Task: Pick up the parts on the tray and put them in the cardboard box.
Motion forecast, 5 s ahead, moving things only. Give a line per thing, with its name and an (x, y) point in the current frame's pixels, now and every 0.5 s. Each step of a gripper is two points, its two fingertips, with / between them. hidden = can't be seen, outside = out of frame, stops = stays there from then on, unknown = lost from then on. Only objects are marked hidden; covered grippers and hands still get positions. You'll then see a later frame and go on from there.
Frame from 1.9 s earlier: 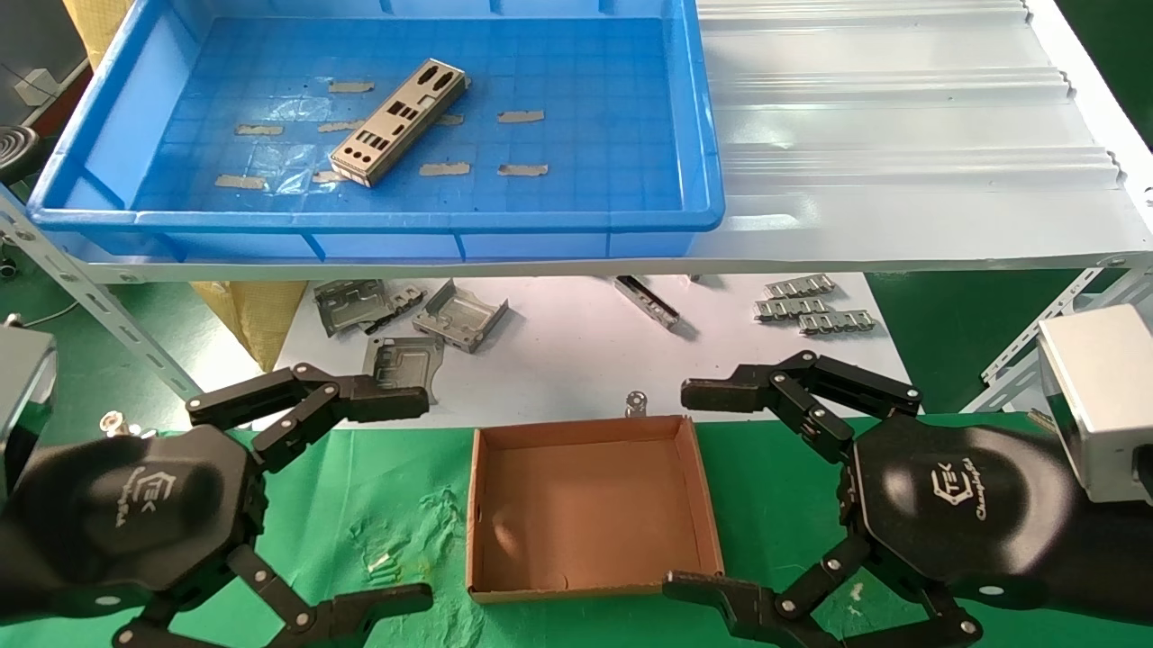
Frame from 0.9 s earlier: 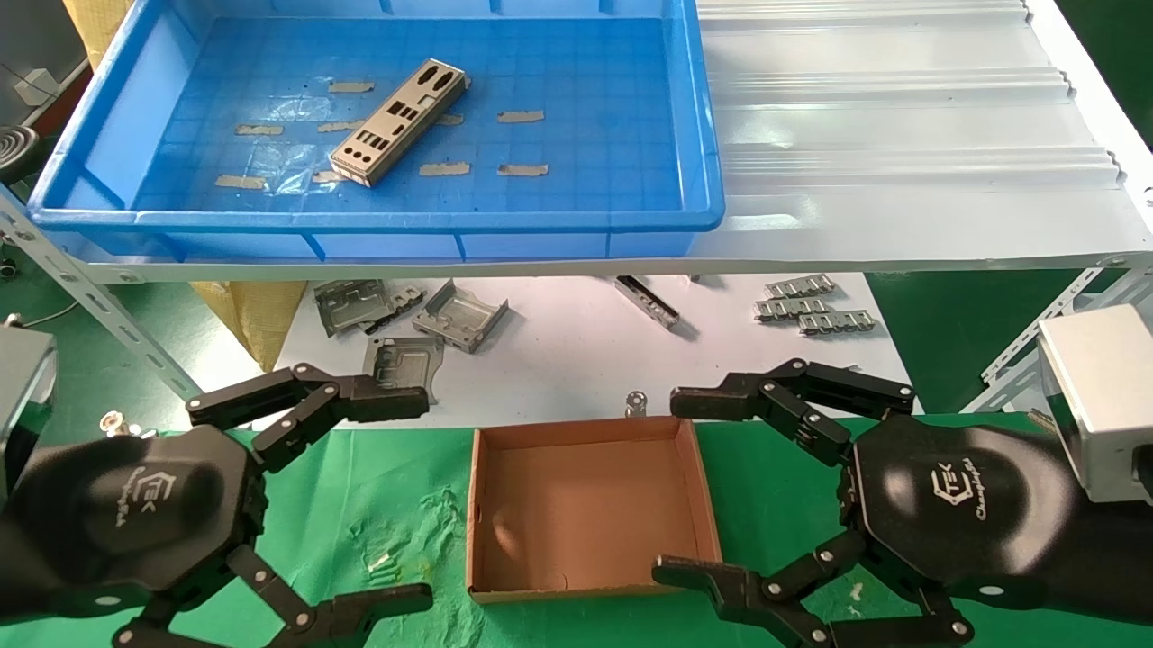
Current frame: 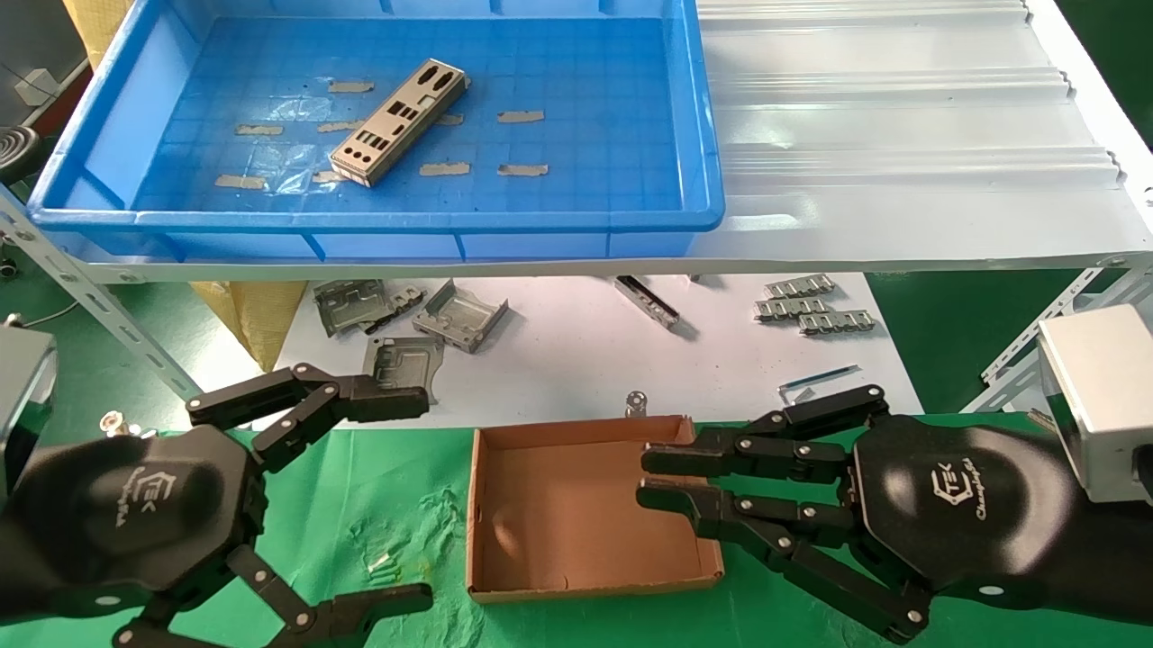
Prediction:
robot's left gripper: (404, 580)/(404, 422) (404, 580)/(404, 422) (404, 580)/(404, 422) (406, 575)/(405, 418) (467, 322)/(441, 213) (469, 110)/(419, 47) (446, 98)/(388, 54) (446, 102)/(388, 62) (449, 102)/(402, 68) (441, 93)/(416, 76) (432, 76)/(425, 70)
robot's right gripper: (708, 502)/(710, 465) (707, 487)/(707, 478) (707, 486)/(707, 479) (707, 486)/(707, 479) (707, 488)/(707, 477) (709, 507)/(711, 460) (721, 544)/(725, 433) (734, 566)/(737, 420) stops

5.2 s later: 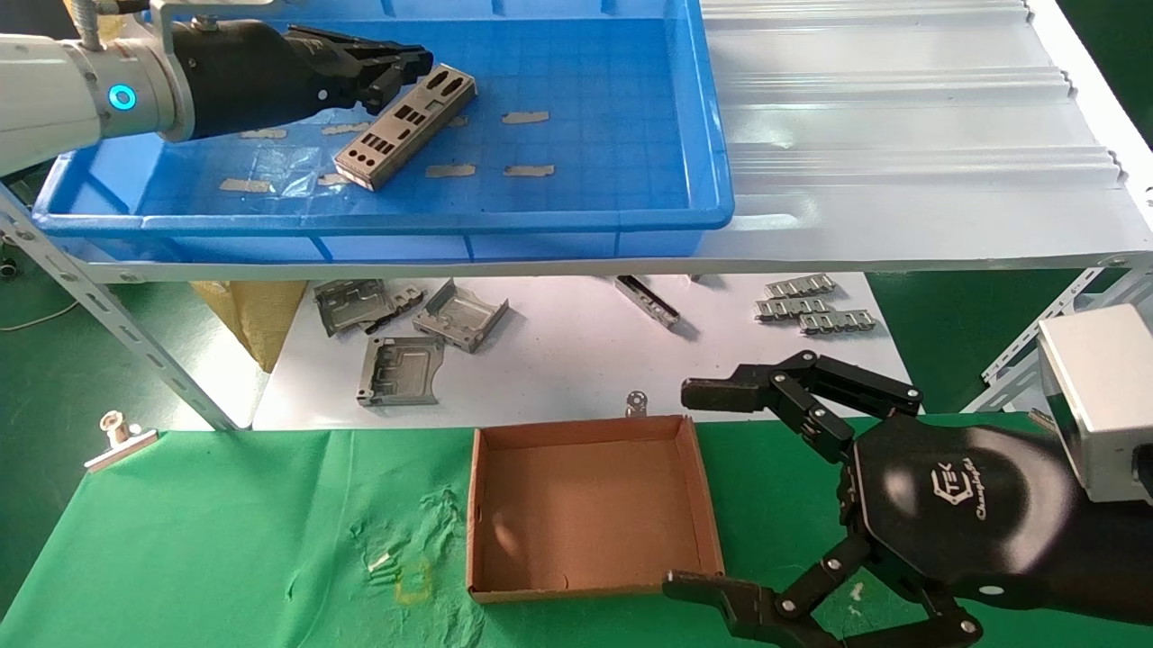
perforated metal I/O plate: (405, 124) (405, 124) (405, 124) (405, 124) (405, 124) (405, 111) (403, 78) (429, 123) (498, 288) (556, 424) (571, 449)
robot's left gripper: (433, 67)/(428, 63) (449, 102)/(436, 87) (448, 128)/(415, 92) (454, 137)/(406, 93) (447, 130)/(400, 92) (435, 114)/(404, 92) (427, 80)/(405, 64) (466, 47)/(445, 28) (554, 198)/(544, 165) (575, 439)/(577, 402) (602, 495)/(601, 464)

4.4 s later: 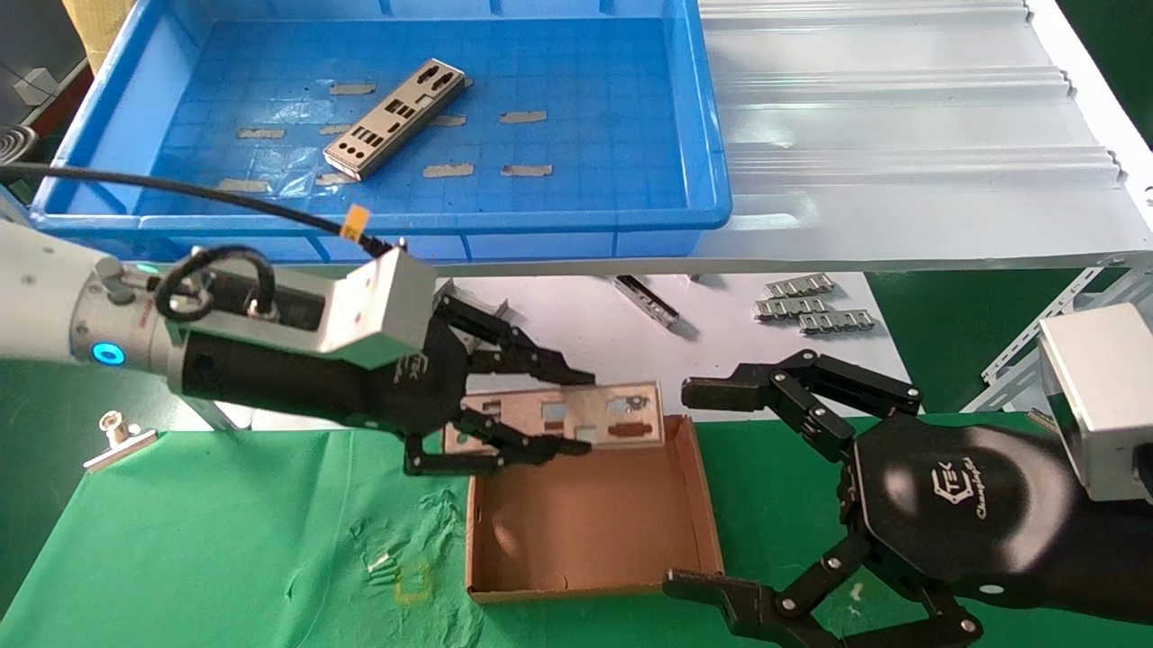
perforated metal I/O plate: (553, 419) (568, 444) (583, 469) (587, 480) stops
robot's left gripper: (569, 399)/(570, 361) (598, 493)/(598, 461) (606, 489)/(605, 459) (623, 491)/(619, 445) (647, 493)/(634, 416) (626, 481)/(608, 394) (573, 459)/(553, 368) (506, 463)/(488, 360) (437, 519)/(428, 387) (397, 597)/(400, 432) (401, 586)/(402, 426)

